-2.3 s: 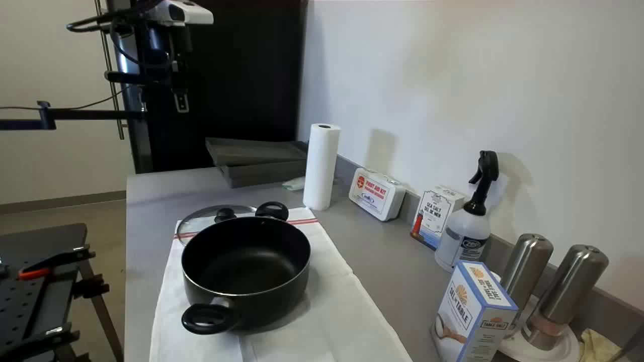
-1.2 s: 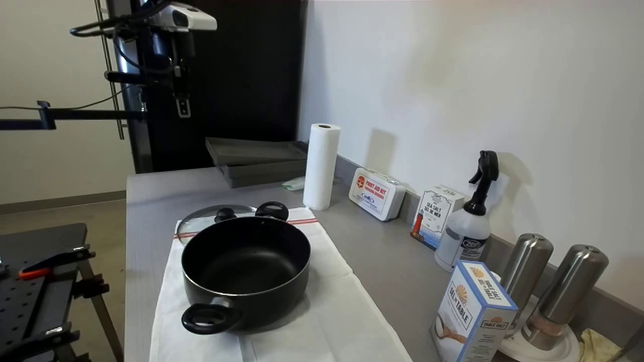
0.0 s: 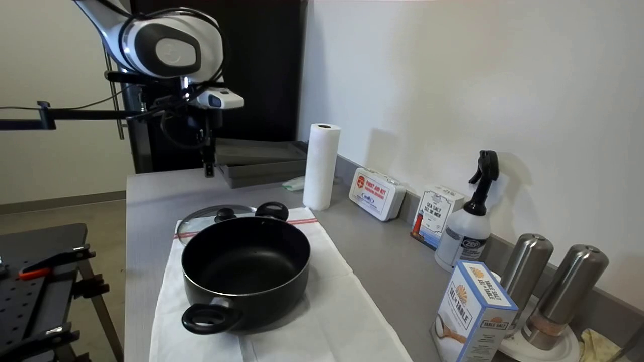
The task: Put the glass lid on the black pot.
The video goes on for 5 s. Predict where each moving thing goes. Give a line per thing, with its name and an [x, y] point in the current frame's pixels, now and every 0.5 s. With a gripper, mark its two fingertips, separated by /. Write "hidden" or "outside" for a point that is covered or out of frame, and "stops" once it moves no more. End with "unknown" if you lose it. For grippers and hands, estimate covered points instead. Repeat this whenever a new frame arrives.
glass lid with black knob: [223, 225] [223, 225] [223, 225] [222, 224] [218, 218] [213, 212] [206, 200] [203, 187] [214, 188] [231, 199] [239, 213]
gripper: [211, 177]/[209, 165] [223, 198]/[221, 184] [222, 216]/[220, 203] [225, 220]/[223, 210] [227, 220]/[225, 213] [221, 212]/[219, 205] [207, 193]/[205, 187] [204, 175]/[200, 170] [216, 176]/[214, 170] [233, 188]/[234, 182] [240, 200]/[244, 192]

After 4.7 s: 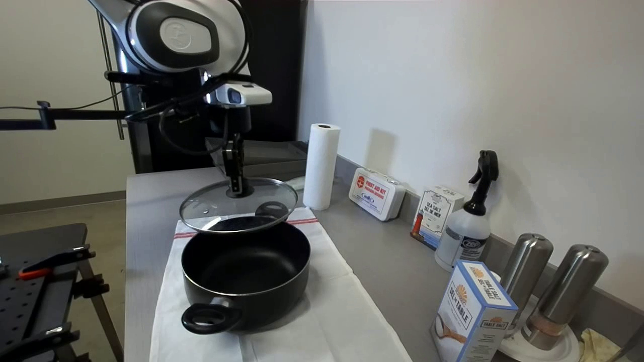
glass lid with black knob: [238, 205] [239, 220] [237, 231] [237, 236] [238, 237] [242, 241] [253, 246] [253, 248] [252, 248] stops
gripper: [238, 193]/[240, 186] [238, 207]/[243, 198] [234, 219]/[241, 209] [234, 221]/[242, 211] [236, 222]/[242, 211] [241, 228]/[247, 216] [252, 233]/[257, 221] [252, 238]/[257, 225] [251, 238]/[256, 225] [249, 238]/[254, 226] [245, 239]/[251, 227]

